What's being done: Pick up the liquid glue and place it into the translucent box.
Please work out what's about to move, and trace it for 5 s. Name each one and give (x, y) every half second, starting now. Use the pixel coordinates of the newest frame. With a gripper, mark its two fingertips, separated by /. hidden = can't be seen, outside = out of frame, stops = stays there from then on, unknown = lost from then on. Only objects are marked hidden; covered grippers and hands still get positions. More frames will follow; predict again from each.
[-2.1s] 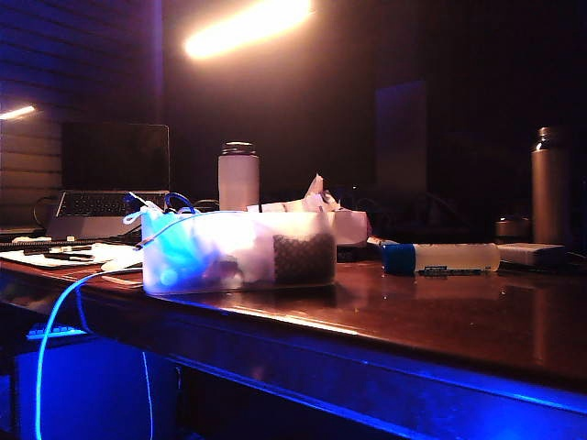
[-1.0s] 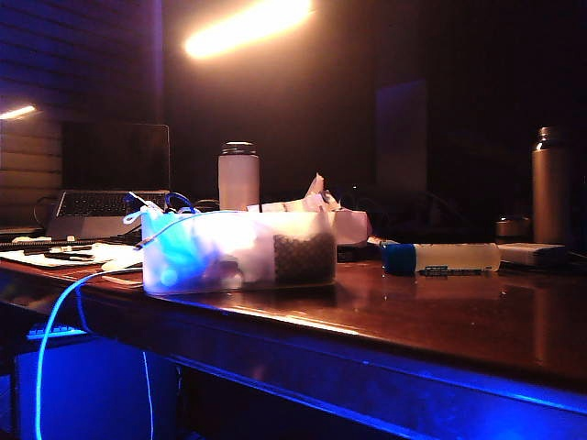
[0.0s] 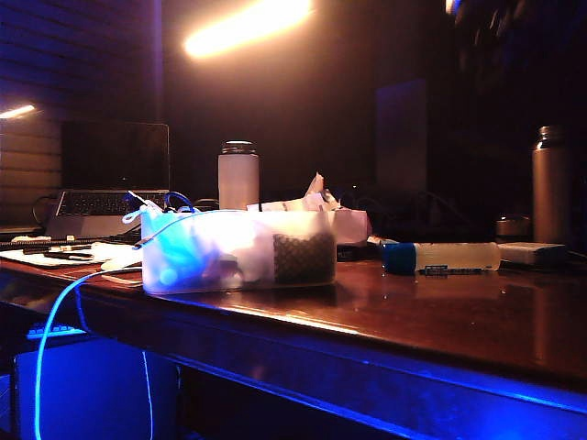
liquid glue bottle with blue cap: (440, 258) (440, 258) (441, 259) (453, 266) (473, 282) (478, 287) stops
robot's right gripper: (483, 84)/(484, 83) (482, 204)/(483, 203) (492, 222)/(494, 222) (475, 267)/(477, 266) (444, 214)/(445, 214) (440, 157)/(467, 171) (456, 216)/(464, 213) (428, 264)/(436, 259) (408, 284)/(418, 278) (411, 299)/(421, 293) (413, 299)/(422, 293)

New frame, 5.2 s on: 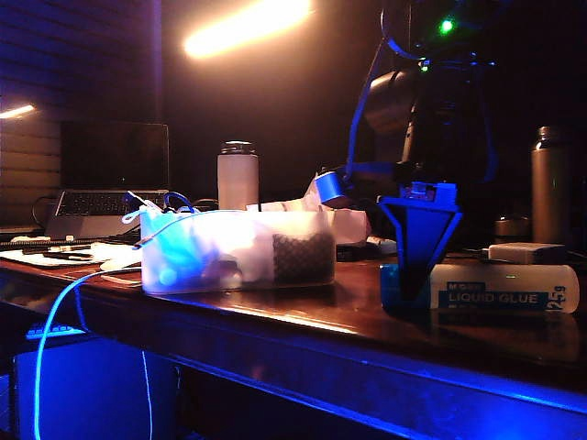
liquid glue bottle with blue cap: (480, 288) (479, 288) (476, 285) (459, 269) (434, 238) (399, 187) (333, 131) (290, 103) (256, 110) (239, 163) (246, 227)
robot's right gripper: (408, 298)/(418, 291) (411, 295)/(416, 292) (407, 293)/(412, 289) (394, 273)/(402, 265) (383, 246)/(393, 238) (352, 180)/(366, 171) (306, 105)/(327, 102) (276, 78)/(298, 79) (239, 46)/(263, 58) (233, 120)/(255, 137) (253, 96)/(282, 119)

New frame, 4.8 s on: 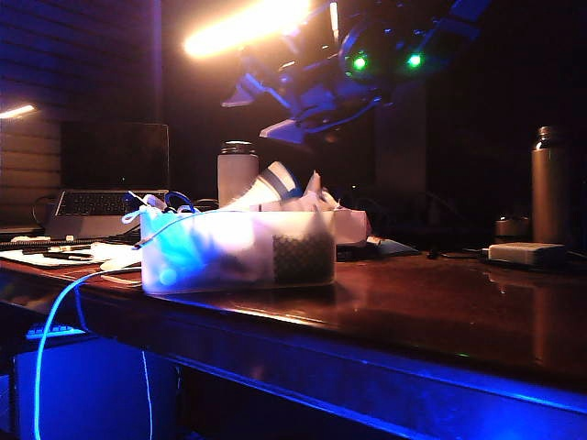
liquid glue bottle with blue cap: (249, 203) (244, 236) stops
robot's right gripper: (228, 99)/(269, 134) (330, 42)/(332, 43) outside outside outside outside outside stops

